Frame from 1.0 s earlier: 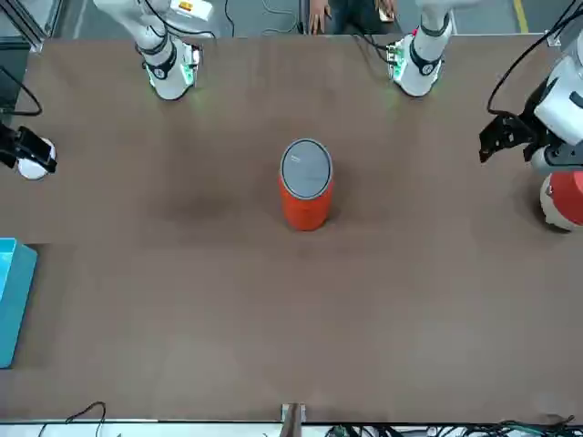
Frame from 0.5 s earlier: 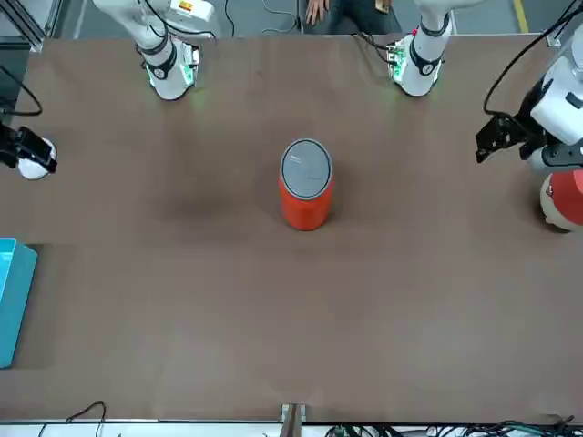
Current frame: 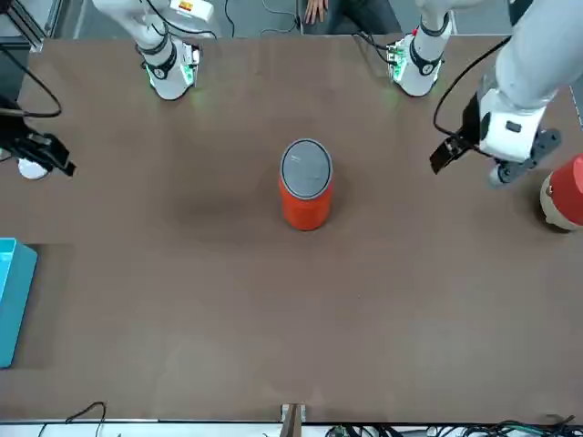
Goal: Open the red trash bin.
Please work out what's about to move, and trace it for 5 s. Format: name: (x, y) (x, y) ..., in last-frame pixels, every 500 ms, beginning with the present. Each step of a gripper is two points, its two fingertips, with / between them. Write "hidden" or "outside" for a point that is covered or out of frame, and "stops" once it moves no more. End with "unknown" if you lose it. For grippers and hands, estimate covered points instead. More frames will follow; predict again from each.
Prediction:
left gripper: outside (87, 168)/(92, 165) (188, 168)/(192, 164) (255, 167)/(260, 163) (277, 166)/(282, 162) (287, 169)/(291, 166) (289, 173)/(294, 170) (286, 175)/(291, 172) (279, 174)/(284, 170) (215, 171)/(219, 168) (79, 174)/(84, 170)
right gripper: (493, 185)/(496, 180) (420, 184)/(424, 180) (391, 181)/(395, 178) (372, 182)/(376, 178) (368, 180)/(372, 176) (367, 179)/(372, 176) (367, 179)/(372, 176) (367, 179)/(372, 176) (367, 179)/(372, 176) (375, 181)/(379, 177) (420, 188)/(425, 184)

